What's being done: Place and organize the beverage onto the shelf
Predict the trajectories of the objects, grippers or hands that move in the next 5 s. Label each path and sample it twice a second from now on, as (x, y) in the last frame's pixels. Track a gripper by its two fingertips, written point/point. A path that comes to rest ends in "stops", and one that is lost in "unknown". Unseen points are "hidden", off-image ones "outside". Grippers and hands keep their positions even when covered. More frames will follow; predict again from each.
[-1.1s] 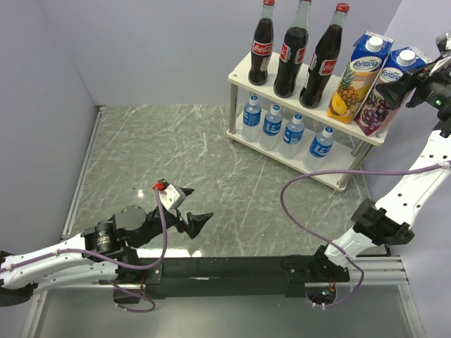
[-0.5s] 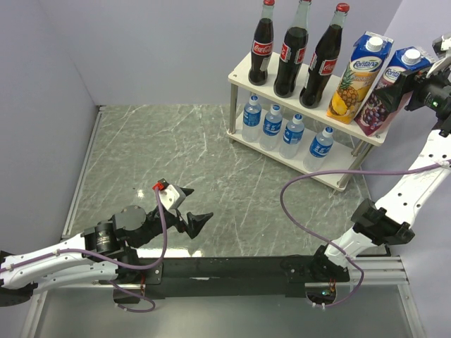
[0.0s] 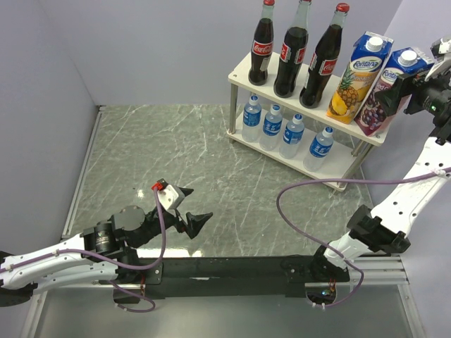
robot's right gripper: (376, 93)/(405, 82) (382, 96)/(412, 87) (383, 97)/(411, 88) (386, 100)/(415, 91) (388, 103)/(417, 94) (390, 104)/(420, 96) (393, 105)/(423, 97) (396, 106)/(426, 98) (399, 106)/(429, 100) (399, 107)/(432, 100) (395, 110)/(430, 101)

